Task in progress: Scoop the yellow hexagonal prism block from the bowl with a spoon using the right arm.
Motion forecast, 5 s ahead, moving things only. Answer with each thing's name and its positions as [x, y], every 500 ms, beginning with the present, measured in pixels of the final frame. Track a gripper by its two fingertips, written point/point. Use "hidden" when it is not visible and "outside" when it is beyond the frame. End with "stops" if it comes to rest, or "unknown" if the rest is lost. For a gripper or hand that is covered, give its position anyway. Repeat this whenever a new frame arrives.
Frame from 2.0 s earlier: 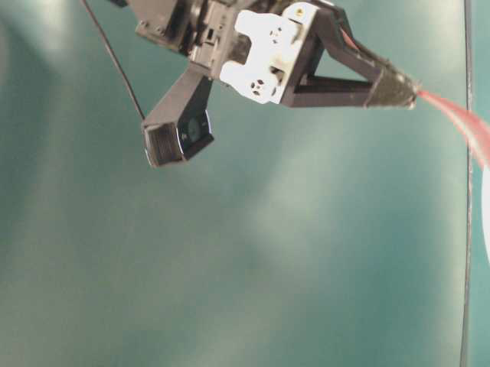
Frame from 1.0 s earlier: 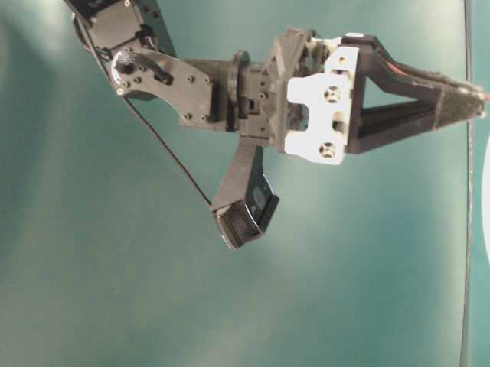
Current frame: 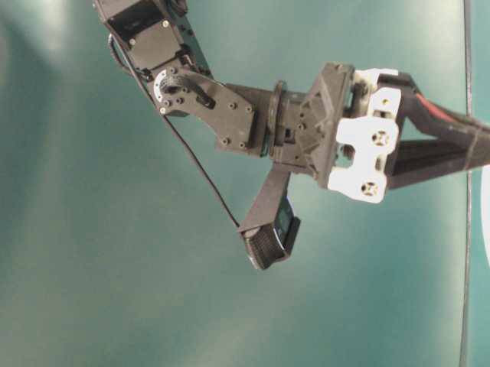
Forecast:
red plastic spoon: [438, 111] [464, 118] [483, 60] hidden hidden hidden hidden hidden hidden [469, 113] [458, 101]
robot's right gripper: outside outside outside outside/[488, 176] [422, 181]/[413, 180] [471, 97]/[433, 118] outside/[465, 90] outside/[477, 104] outside/[488, 97] outside/[475, 95] [422, 65]/[400, 82]

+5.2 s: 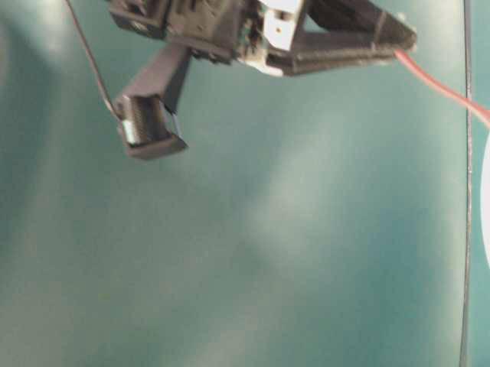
red plastic spoon: [450, 93] [462, 20] hidden hidden hidden hidden hidden hidden hidden hidden hidden
robot's right gripper: [411, 39]/[391, 59] outside outside outside outside outside outside outside outside outside outside

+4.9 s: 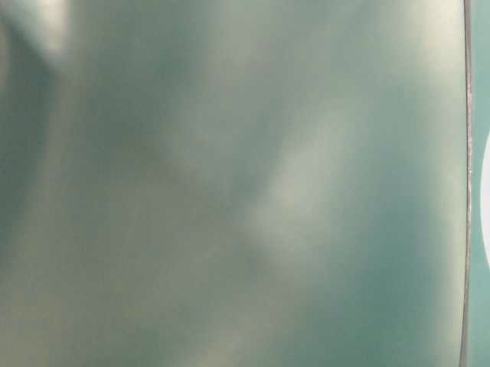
red plastic spoon: hidden hidden hidden hidden [473, 74] [445, 78] [450, 80] [446, 76] [440, 74] [451, 89] hidden
robot's right gripper: outside outside outside outside outside/[420, 0] [401, 44]/[397, 51] [442, 78]/[434, 78] [488, 79]/[475, 78] outside/[485, 95] outside outside

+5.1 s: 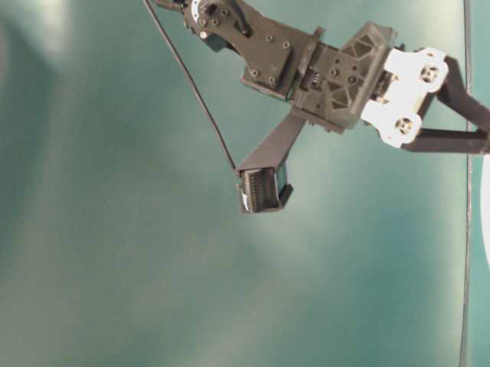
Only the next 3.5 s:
red plastic spoon: hidden hidden hidden [467, 155] [459, 197] [391, 182] [343, 150] [321, 143]
yellow hexagonal prism block: hidden hidden hidden hidden [462, 257] [391, 231] [340, 197] [316, 190]
robot's right gripper: outside outside outside [473, 182]/[463, 171] [431, 177]/[428, 167] [357, 153]/[362, 149] [305, 104]/[316, 107] [292, 104]/[303, 107]

